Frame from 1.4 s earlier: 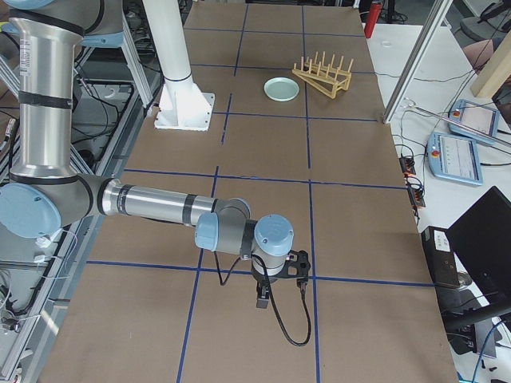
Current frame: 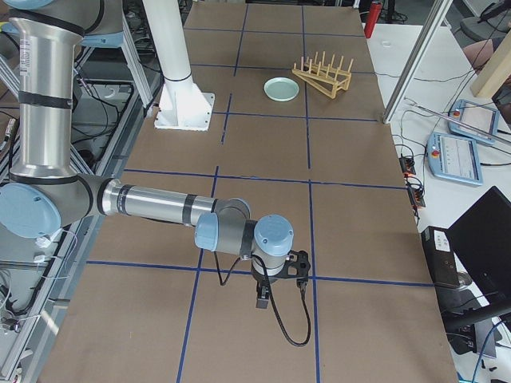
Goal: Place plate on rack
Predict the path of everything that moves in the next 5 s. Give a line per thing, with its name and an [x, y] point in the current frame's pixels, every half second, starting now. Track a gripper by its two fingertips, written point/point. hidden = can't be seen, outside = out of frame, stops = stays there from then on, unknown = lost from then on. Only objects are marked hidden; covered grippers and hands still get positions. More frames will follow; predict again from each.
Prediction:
pale green plate: [281, 89] [281, 89] [281, 89] [281, 89] [281, 89] [281, 89] [282, 89] [285, 89] [299, 74] [320, 52] [338, 38]
right gripper: outside outside outside [286, 73]/[286, 68] [284, 85]/[284, 80] [282, 98]/[282, 93] [283, 101]/[283, 97] [286, 99]/[286, 96] [302, 76]/[302, 74] [324, 43]/[326, 41] [343, 22]/[345, 20]

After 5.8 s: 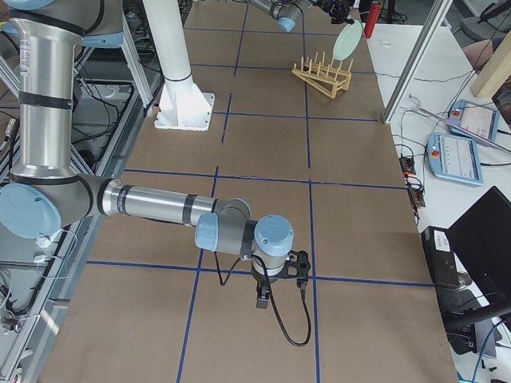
pale green plate: [347, 40] [344, 47] [341, 53] [340, 57] [340, 60] stops
right gripper: [351, 23]/[353, 22] [349, 31]/[351, 30] [346, 39]/[348, 37] [344, 44]/[347, 41] [342, 48]/[346, 45] [342, 41]/[349, 35] [337, 28]/[346, 22] [319, 16]/[323, 14] [309, 10]/[311, 7] outside outside

